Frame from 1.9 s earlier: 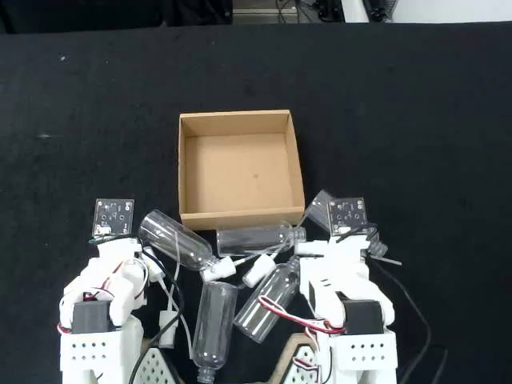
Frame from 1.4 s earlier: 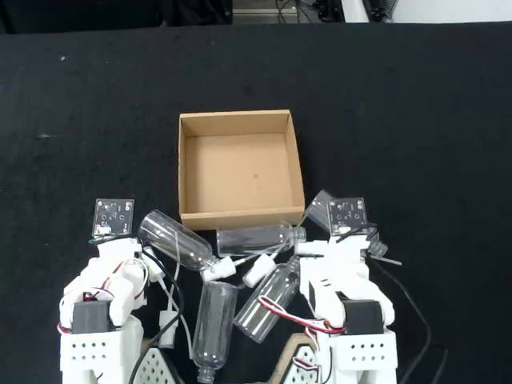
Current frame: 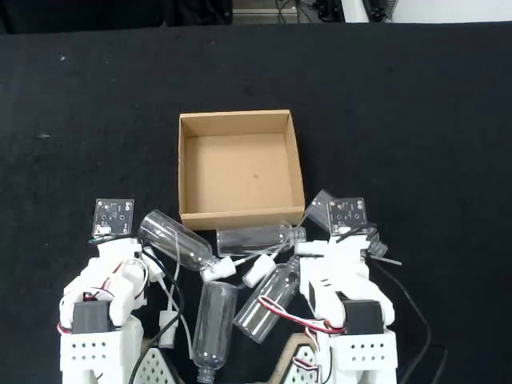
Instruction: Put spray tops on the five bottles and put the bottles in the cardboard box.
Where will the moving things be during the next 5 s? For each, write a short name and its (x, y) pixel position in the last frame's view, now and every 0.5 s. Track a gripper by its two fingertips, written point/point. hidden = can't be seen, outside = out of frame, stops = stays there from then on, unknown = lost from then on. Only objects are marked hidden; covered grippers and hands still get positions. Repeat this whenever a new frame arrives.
clear plastic bottle: (178, 242) (178, 242) (178, 242) (178, 242) (178, 242) (178, 242) (178, 242) (180, 243) (179, 240) (171, 235) (163, 230)
left gripper: (120, 268)/(128, 268) (116, 253)/(128, 254) (112, 238)/(127, 239) (108, 223)/(127, 225) (117, 219)/(156, 234) (143, 225)/(181, 246) (157, 230)/(195, 253) (164, 233)/(200, 255) (161, 228)/(192, 253) (157, 222)/(178, 257) (154, 216)/(165, 260)

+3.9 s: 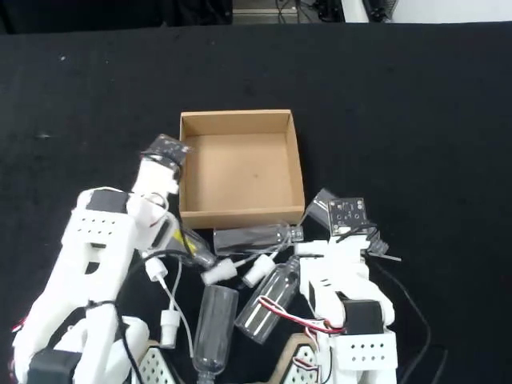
clear plastic bottle: (181, 241) (173, 236) (165, 231) (161, 229) (159, 231) (158, 232) (162, 231) (164, 230) (152, 231) (117, 213) (100, 181)
left gripper: (162, 230)/(194, 253) (158, 224)/(181, 256) (154, 218)/(168, 259) (153, 216)/(162, 260) (154, 217)/(162, 259) (155, 219)/(162, 257) (158, 219)/(162, 253) (156, 219)/(160, 249) (141, 217)/(146, 249) (105, 202)/(120, 229) (86, 182)/(113, 184)
right gripper: (332, 266)/(340, 266) (332, 266)/(340, 266) (332, 266)/(340, 266) (332, 266)/(340, 266) (332, 266)/(340, 266) (332, 266)/(340, 266) (332, 266)/(340, 266) (332, 266)/(340, 266) (332, 266)/(340, 266) (333, 264)/(341, 264) (337, 258)/(348, 257)

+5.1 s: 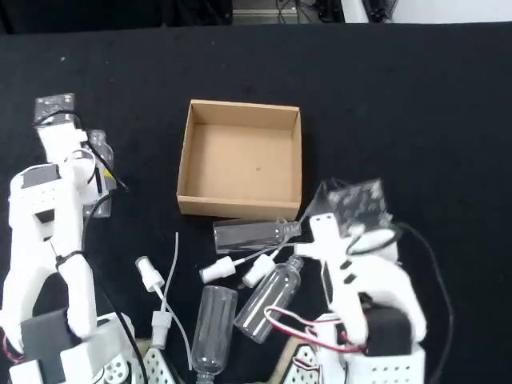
clear plastic bottle: (97, 175) (103, 180) (108, 185) (113, 190) (113, 190) (113, 190) (69, 224) (26, 258) (36, 275) (38, 282) (33, 284)
left gripper: (82, 178)/(112, 175) (88, 182)/(117, 179) (93, 186)/(122, 183) (97, 190)/(126, 186) (97, 190)/(126, 186) (97, 190)/(126, 186) (56, 222)/(86, 227) (14, 254)/(45, 267) (23, 270)/(52, 290) (27, 258)/(54, 270) (32, 260)/(59, 272)
right gripper: (338, 257)/(350, 256) (321, 230)/(331, 229) (303, 203)/(313, 202) (290, 181)/(299, 179) (297, 178)/(305, 174) (302, 177)/(316, 173) (301, 191)/(316, 185) (300, 205)/(317, 198) (298, 218)/(314, 210) stops

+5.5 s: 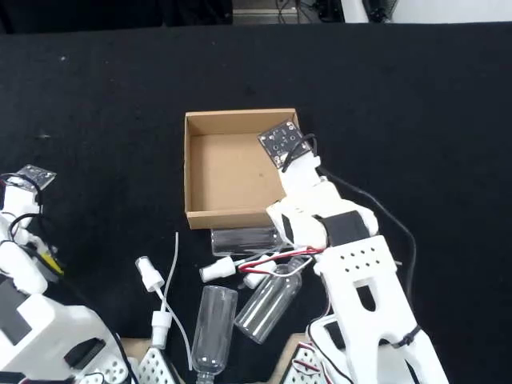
clear plastic bottle: (29, 286) (11, 296) (6, 293) hidden hidden hidden hidden (58, 190) (153, 155) (176, 169) (191, 186)
white spray top: (159, 295) (159, 295) (159, 295) (160, 297) (160, 302) (159, 296) (169, 225) (236, 102) (303, 38) (287, 43) (252, 80)
left gripper: (37, 262)/(63, 274) (9, 260)/(37, 270) (0, 248)/(29, 257) outside outside outside outside (49, 162)/(70, 155) (135, 124)/(184, 131) (163, 136)/(208, 148) (179, 154)/(222, 169)
right gripper: (298, 219)/(314, 212) (260, 234)/(276, 221) (197, 262)/(212, 242) (156, 277)/(171, 256) (149, 288)/(164, 272) (141, 287)/(154, 275) (144, 215)/(163, 200) (208, 78)/(243, 64) (283, 6)/(330, 0) (269, 16)/(315, 14) (234, 58)/(276, 50)

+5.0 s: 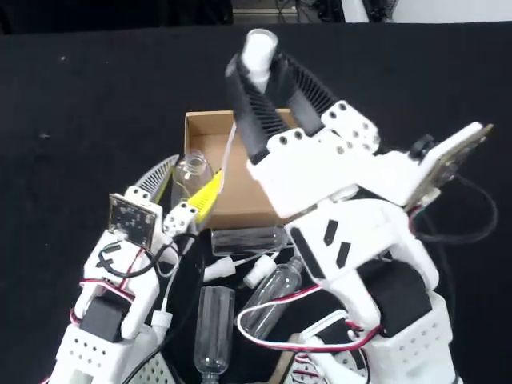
clear plastic bottle: (191, 186) (201, 182) (201, 181) (202, 185) stops
white spray top: (252, 80) (240, 70) (237, 68) (210, 72) (204, 104) (199, 144) (208, 166) stops
left gripper: (179, 154)/(222, 169) (188, 146)/(234, 160) (187, 145)/(233, 159) (190, 153)/(232, 166) stops
right gripper: (234, 58)/(276, 50) (222, 53)/(262, 44) (218, 52)/(261, 41) (191, 54)/(224, 42) (187, 88)/(213, 76) (179, 130)/(204, 114) (185, 142)/(210, 123) (189, 143)/(198, 136) (190, 144)/(197, 137) (185, 139)/(193, 132) (191, 143)/(200, 137)

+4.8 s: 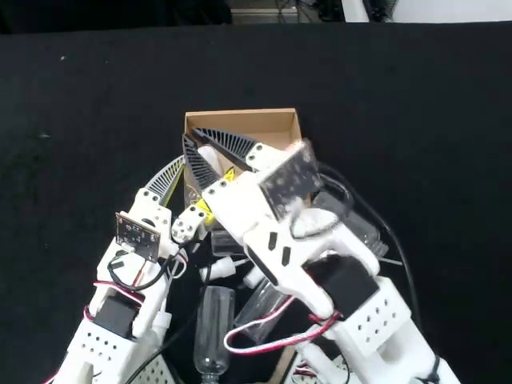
clear plastic bottle: (203, 186) (202, 185) (202, 185) (202, 185) (209, 170) (216, 156) (219, 144) (212, 143) (204, 143) (201, 136) (198, 136)
white spray top: (208, 164) (204, 166) (203, 162) (203, 162) (212, 144) (221, 125) (226, 110) (215, 110) (203, 110) (200, 102) (196, 105)
left gripper: (190, 154)/(234, 167) (190, 153)/(234, 167) (190, 153)/(234, 167) (190, 153)/(234, 167) (198, 137)/(240, 151) (205, 121)/(247, 135) (210, 108)/(250, 122) (201, 110)/(240, 121) (193, 112)/(229, 119) (189, 106)/(227, 111) (184, 105)/(223, 111)
right gripper: (183, 134)/(193, 129) (203, 155)/(212, 149) (198, 144)/(206, 138) (197, 145)/(206, 139) (237, 155)/(246, 150) (277, 164)/(287, 161) (310, 172)/(319, 170) stops

